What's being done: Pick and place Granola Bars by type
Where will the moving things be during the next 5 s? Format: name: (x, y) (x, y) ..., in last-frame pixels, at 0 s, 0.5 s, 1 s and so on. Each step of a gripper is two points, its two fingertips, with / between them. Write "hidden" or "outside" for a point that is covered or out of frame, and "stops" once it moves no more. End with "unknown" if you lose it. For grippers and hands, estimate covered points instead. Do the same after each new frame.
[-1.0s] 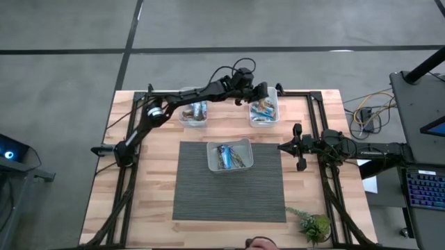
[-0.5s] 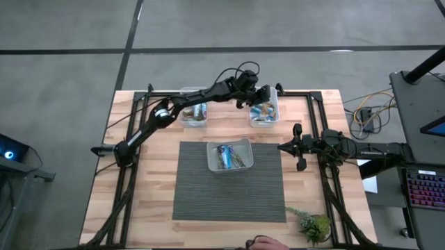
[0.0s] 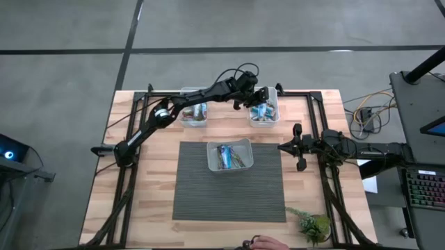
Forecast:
robot's left gripper: (260, 101)/(264, 100) (261, 101)/(265, 100) (262, 99)/(265, 98) (265, 103)/(265, 103) (268, 100)/(268, 100) (255, 114)/(255, 114) (223, 123)/(223, 123) (207, 143)/(207, 143) (192, 149)/(192, 149) (184, 149)/(184, 150) (181, 152)/(181, 152)

